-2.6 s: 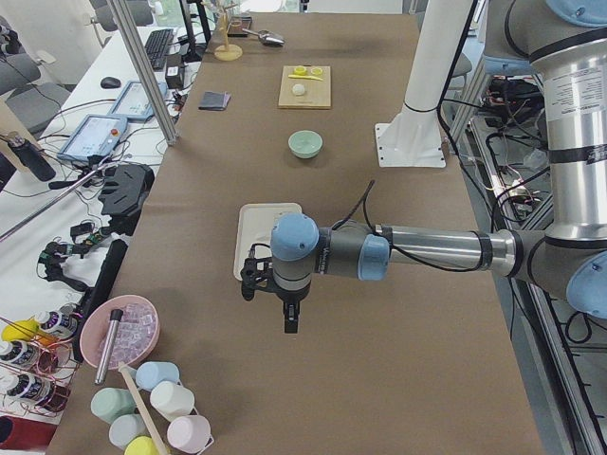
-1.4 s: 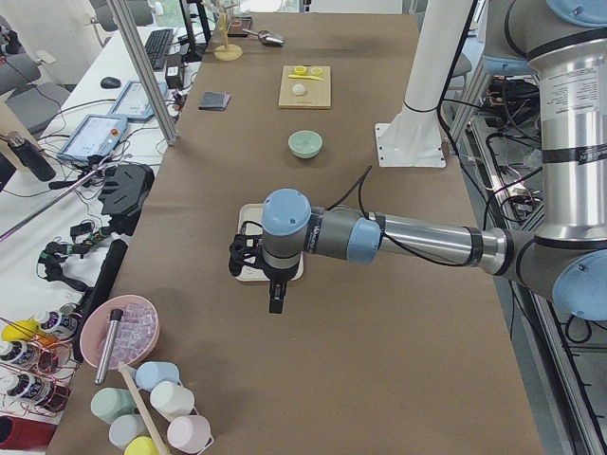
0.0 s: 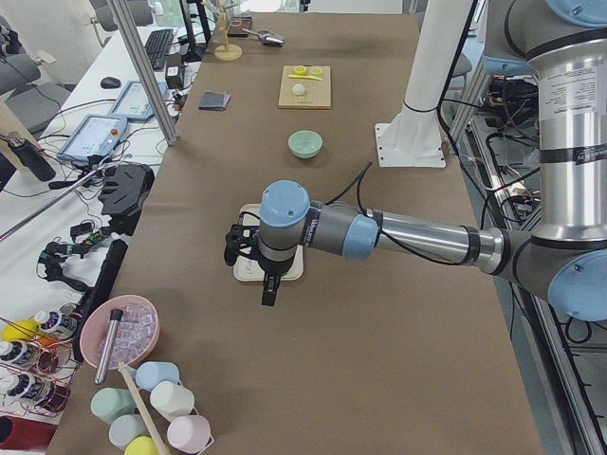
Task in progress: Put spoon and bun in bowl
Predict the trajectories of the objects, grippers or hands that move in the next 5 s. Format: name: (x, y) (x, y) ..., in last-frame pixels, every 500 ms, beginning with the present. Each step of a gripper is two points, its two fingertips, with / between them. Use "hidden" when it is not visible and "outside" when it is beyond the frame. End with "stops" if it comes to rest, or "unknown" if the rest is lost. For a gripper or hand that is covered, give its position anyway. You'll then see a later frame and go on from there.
white spoon: hidden hidden hidden hidden (278, 233) (278, 233) (278, 233) (275, 221) (271, 204) (276, 176) (282, 146)
left gripper: (267, 305)/(268, 300) (264, 295)/(265, 291) (261, 285)/(262, 281) (258, 250)/(259, 246) (258, 230)/(259, 226) (262, 234)/(263, 230) (266, 238)/(266, 234) (265, 225)/(265, 221) (261, 207)/(261, 203) (268, 179)/(268, 176) (276, 151)/(276, 147)
right gripper: outside outside (301, 17)/(302, 15) (294, 33)/(295, 31) (290, 46)/(290, 45) (290, 54)/(291, 53) (291, 62)/(291, 61) (291, 66)/(291, 64) (290, 68)/(290, 66) (294, 76)/(294, 73) (299, 85)/(299, 82)

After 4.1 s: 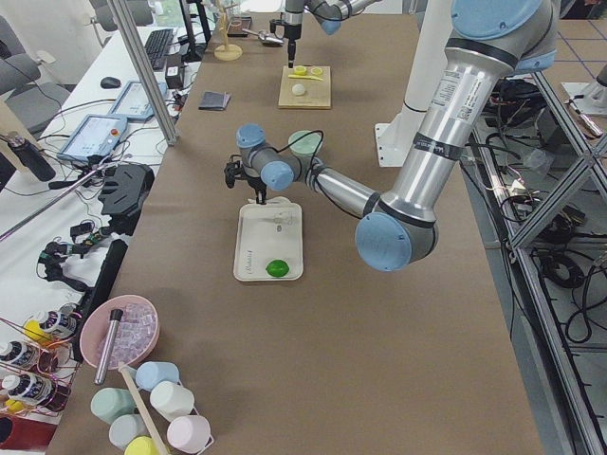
white spoon: (270, 201) (277, 171) (283, 144) (293, 142) (297, 144) hidden hidden hidden (298, 145) stops
round white bun: (298, 89) (298, 89) (298, 89) hidden hidden hidden (298, 110) (303, 124) (311, 143) stops
left gripper: (261, 204)/(261, 200) (269, 175)/(269, 171) (278, 148)/(278, 145) (288, 145)/(288, 141) (291, 145)/(291, 141) (276, 161)/(277, 157) (253, 185)/(255, 182) (245, 199)/(247, 195) (242, 209)/(243, 205) (235, 230)/(237, 226) (227, 254)/(229, 249)
right gripper: (290, 68)/(290, 66) (295, 77)/(295, 75) (299, 85)/(299, 83) (301, 86)/(301, 83) (302, 86)/(302, 83) (302, 94)/(302, 92) (302, 107)/(302, 104) (304, 118)/(305, 115) (308, 128)/(309, 125) (298, 90)/(299, 88) (287, 44)/(287, 42)

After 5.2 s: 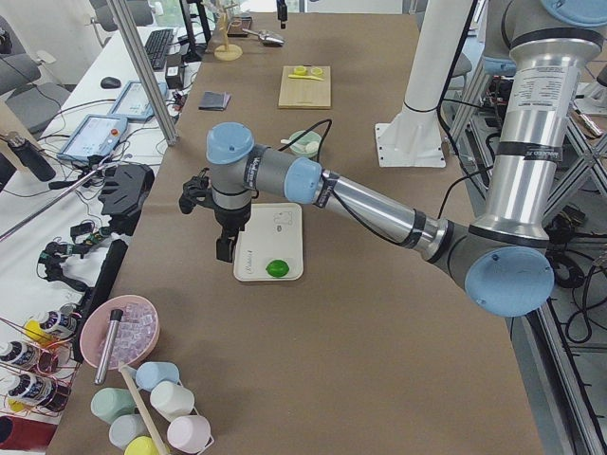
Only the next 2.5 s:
left gripper: (224, 262)/(227, 257) (241, 280)/(243, 276) (258, 299)/(260, 294) (262, 305)/(263, 300) (262, 309)/(263, 305) (261, 316)/(263, 311)

